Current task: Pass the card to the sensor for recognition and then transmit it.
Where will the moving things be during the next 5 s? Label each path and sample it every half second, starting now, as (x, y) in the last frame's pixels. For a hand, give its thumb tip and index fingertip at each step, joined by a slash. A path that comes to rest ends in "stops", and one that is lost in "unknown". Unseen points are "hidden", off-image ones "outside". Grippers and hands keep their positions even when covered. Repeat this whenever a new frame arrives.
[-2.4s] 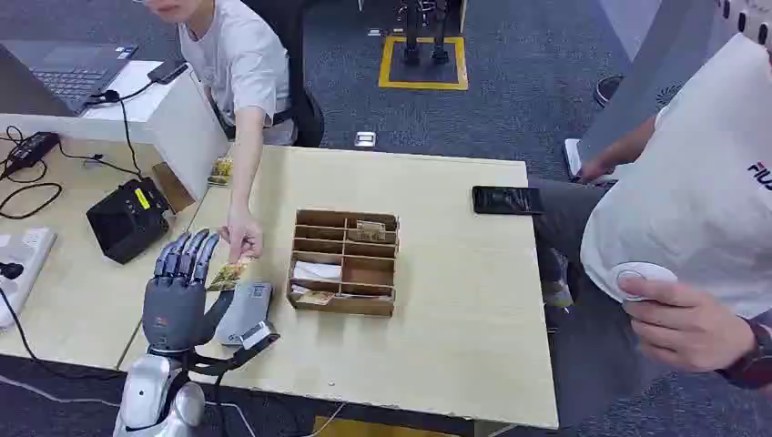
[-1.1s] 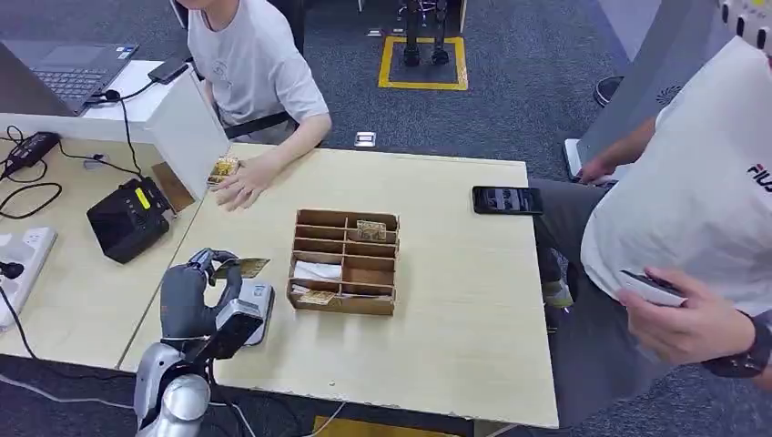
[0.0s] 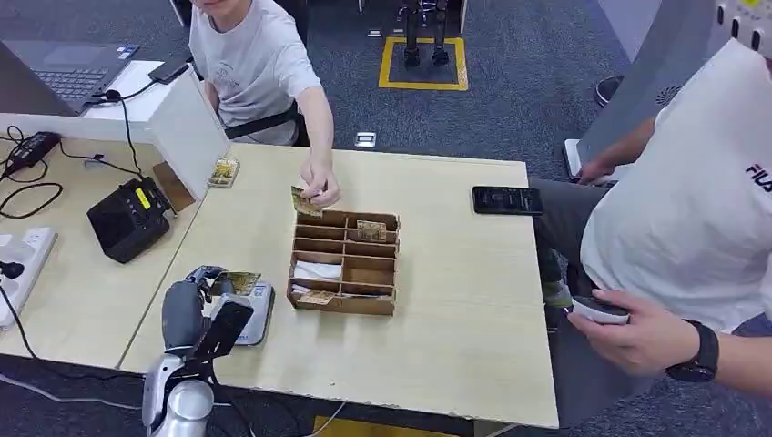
yellow printed card: (239, 284) (244, 293) (244, 297) (237, 299) (233, 299) (231, 300) (233, 302) (230, 290) (214, 256) (197, 235) (181, 214)
yellow printed card: (306, 202) (322, 233) (325, 229) (323, 231) (321, 235) stops
white handheld controller: (602, 315) (594, 323) (588, 328) (587, 330) (585, 335) (595, 327) (618, 310) (632, 295) (622, 285) (593, 260) (564, 234)
robot hand: (227, 284)/(222, 270) (236, 294)/(231, 281) (237, 299)/(233, 286) (229, 302)/(224, 289) (226, 303)/(222, 289) (224, 303)/(221, 290) (226, 304)/(222, 291) (219, 292)/(213, 279) (195, 257)/(186, 246) (185, 238)/(176, 227) (174, 218)/(166, 208)
seated person's right-side hand: (303, 194)/(312, 202) (311, 235)/(314, 242) (316, 222)/(320, 232) (313, 225)/(314, 233) (310, 231)/(315, 244) (311, 229)/(315, 241) (305, 210)/(308, 220) (282, 196)/(288, 206) (253, 211)/(263, 226) (234, 207)/(239, 218) (215, 203)/(216, 210)
operator's hand with wristwatch: (594, 292)/(569, 316) (584, 303)/(561, 327) (579, 311)/(557, 336) (576, 314)/(556, 340) (574, 318)/(554, 345) (586, 307)/(562, 332) (613, 287)/(578, 310) (628, 271)/(589, 294) (615, 256)/(585, 282) (591, 240)/(560, 254) (567, 223)/(534, 225)

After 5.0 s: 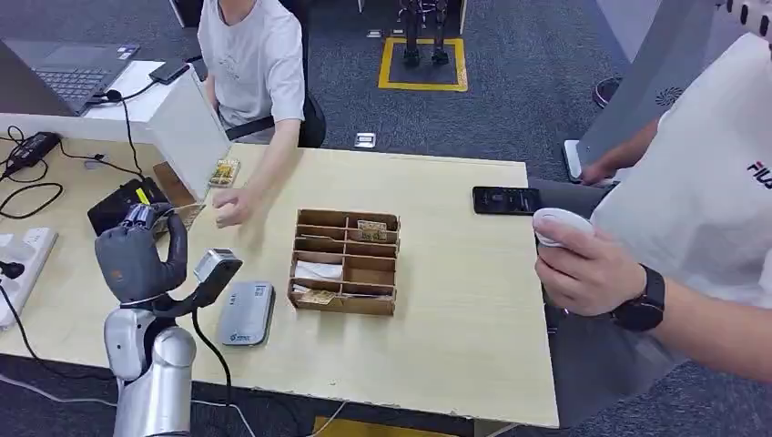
yellow printed card: (181, 214) (196, 170) (211, 127) (212, 132) hidden (220, 182) stops
white handheld controller: (564, 234) (571, 238) (577, 242) (621, 208) (619, 201) (612, 207) (605, 214) (599, 220) (597, 213) (596, 200) (598, 196)
robot hand: (174, 218)/(166, 208) (193, 223)/(160, 191) (213, 227)/(154, 174) (247, 248)/(192, 186) (316, 288)/(303, 224) (335, 300)/(329, 237) (332, 300)/(327, 237) (326, 295)/(319, 231) (323, 293)/(316, 227) (324, 291)/(319, 224) (317, 288)/(314, 221)
seated person's right-side hand: (215, 203)/(216, 210) (214, 161)/(214, 163) (213, 119)/(212, 116) (188, 123)/(185, 126) (188, 174)/(187, 182) (192, 193)/(190, 203) (229, 191)/(230, 209) (249, 192)/(259, 208) (281, 191)/(299, 201) (299, 190)/(320, 198) (299, 190)/(320, 198)
operator's hand with wristwatch: (567, 223)/(534, 225) (572, 227)/(540, 229) (578, 231)/(545, 233) (620, 197)/(591, 192) (618, 191)/(592, 187) (610, 199)/(584, 196) (603, 206)/(577, 205) (598, 212)/(571, 212) (596, 204)/(568, 204) (594, 192)/(567, 192) (595, 189)/(567, 190)

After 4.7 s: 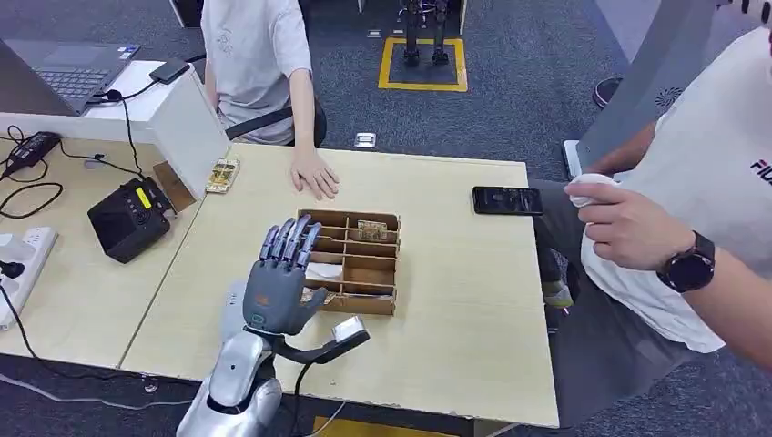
white handheld controller: (596, 196) (599, 197) (608, 191) (625, 173) (630, 160) (621, 154) (607, 147) (597, 147) (605, 134) (613, 120) (602, 120)
robot hand: (324, 290)/(320, 223) (312, 287)/(311, 219) (302, 287)/(303, 219) (299, 292)/(297, 226) (302, 298)/(301, 228) (300, 294)/(301, 226) (305, 291)/(311, 222) (303, 276)/(313, 207) (301, 281)/(311, 212) (298, 285)/(308, 217) (308, 282)/(321, 213)
seated person's right-side hand: (299, 190)/(320, 198) (299, 190)/(320, 198) (271, 153)/(284, 161) (199, 62)/(196, 68) (206, 61)/(199, 67) (210, 50)/(203, 60) (201, 47)/(196, 53) (198, 46)/(194, 52) (198, 49)/(194, 55) stops
seated person's left-side hand: outside outside outside (214, 80)/(227, 88) (222, 75)/(235, 82) (223, 76)/(238, 85) (228, 86)/(241, 97) (223, 83)/(231, 95) (223, 87)/(232, 97) stops
operator's hand with wristwatch: (594, 188)/(566, 188) (596, 190)/(568, 191) (604, 183)/(576, 186) (621, 164)/(592, 168) (626, 151)/(596, 154) (616, 146)/(587, 149) (604, 138)/(575, 142) (595, 138)/(565, 142) (602, 125)/(574, 129) (610, 111)/(583, 116) (599, 110)/(573, 116)

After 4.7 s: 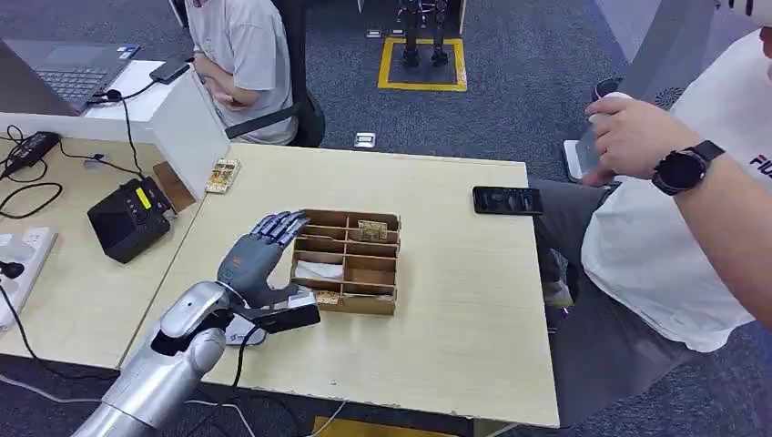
white handheld controller: (616, 115) (593, 123) (569, 131) (555, 135) (556, 128) (565, 128) (577, 127) (585, 122) (589, 117) (586, 115) (579, 116)
robot hand: (297, 287)/(308, 218) (316, 278)/(330, 210) (336, 269)/(352, 202) (344, 264)/(362, 199) (325, 255)/(339, 189) (311, 243)/(320, 175) (303, 247)/(312, 179) (298, 258)/(311, 189) (302, 265)/(321, 197) (307, 267)/(327, 200) (312, 266)/(330, 199)
operator's hand with wristwatch: (613, 105)/(586, 111) (590, 113)/(564, 120) (567, 121)/(541, 129) (553, 124)/(526, 132) (553, 118)/(525, 126) (562, 118)/(535, 126) (574, 118)/(548, 126) (582, 112)/(557, 121) (585, 106)/(560, 115) (582, 105)/(558, 113) (576, 106)/(551, 114)

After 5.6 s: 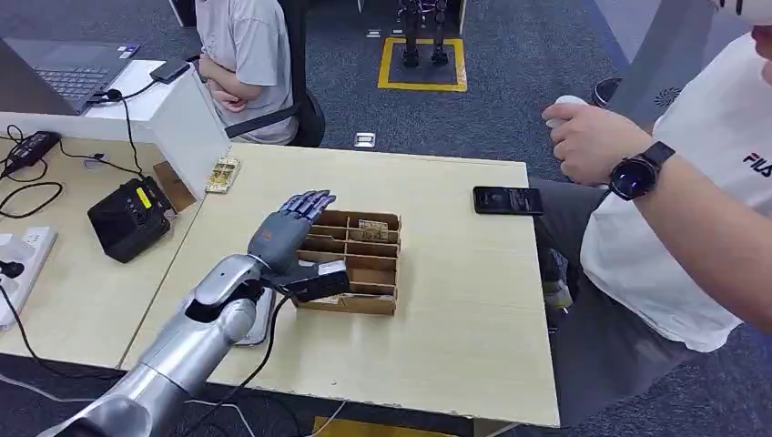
yellow printed card: (318, 238) (318, 238) (318, 238) (318, 238) (318, 238) (318, 238) (318, 238) (318, 238) (317, 237) (316, 237) (291, 238)
white handheld controller: (571, 117) (573, 114) (573, 113) (572, 112) (568, 115) (564, 117) (560, 118) (560, 121) (566, 127) (572, 133) hidden
robot hand: (317, 264)/(334, 198) (316, 263)/(334, 196) (316, 262)/(334, 195) (315, 261)/(333, 193) (316, 261)/(334, 193) (316, 261)/(334, 194) (316, 262)/(333, 195) (316, 259)/(330, 202) (317, 251)/(325, 216) (317, 243)/(321, 231) (290, 239)/(298, 226)
seated person's left-side hand: (227, 93)/(240, 100) (227, 93)/(240, 100) (227, 93)/(240, 100) (227, 93)/(240, 100) (227, 93)/(240, 100) (227, 93)/(240, 100) (227, 93)/(240, 100) (226, 93)/(239, 101) (225, 94)/(237, 102) (224, 94)/(234, 103) (225, 105)/(231, 115)
operator's hand with wristwatch: (568, 107)/(543, 115) (569, 104)/(544, 113) (569, 103)/(544, 110) (568, 103)/(543, 110) (565, 105)/(540, 113) (562, 107)/(537, 115) (558, 108)/(532, 115) (558, 111)/(532, 119) (564, 119)/(539, 126) (571, 126)/(546, 134) outside

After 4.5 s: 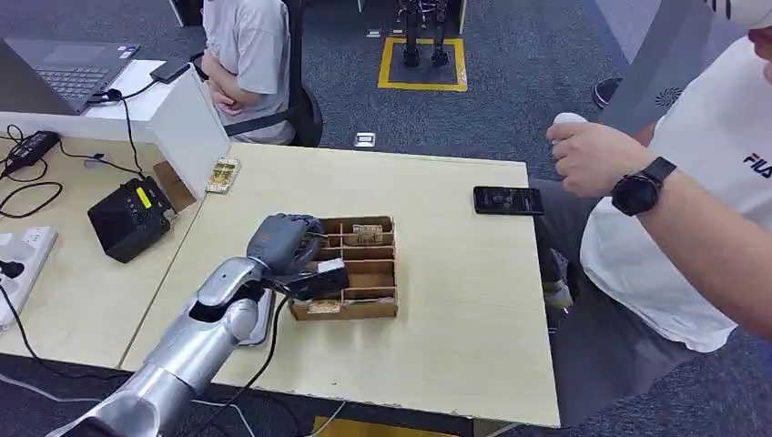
yellow printed card: (316, 237) (291, 238) (192, 102) hidden (141, 93) (150, 101) (160, 104) (192, 149) (206, 163) (215, 166) (224, 170)
white handheld controller: (572, 133) hidden (667, 14) (569, 64) (502, 102) (503, 110) (529, 201) hidden hidden hidden hidden
robot hand: (317, 243)/(321, 231) (290, 239)/(298, 226) (182, 106)/(188, 91) outside (140, 100)/(135, 72) (150, 107)/(143, 80) (164, 110)/(155, 70) (138, 171)/(92, 105) outside outside outside
seated person's right-side hand: (207, 51)/(203, 56) (206, 57)/(200, 61) (206, 38)/(200, 42) (211, 31)/(203, 35) (183, 74)/(175, 78) (167, 109)/(160, 113) (175, 121)/(168, 125) (205, 145)/(201, 156) (216, 152)/(215, 167) (221, 154)/(224, 171) (226, 155)/(232, 175)
seated person's left-side hand: (224, 94)/(234, 103) (225, 105)/(231, 115) outside (226, 37)/(218, 36) outside outside outside outside outside outside (191, 47)/(198, 57)
operator's hand with wristwatch: (571, 126)/(546, 134) outside (668, 4)/(644, 4) (571, 50)/(541, 62) (506, 87)/(472, 107) (503, 96)/(469, 113) (530, 188)/(493, 202) outside outside outside outside

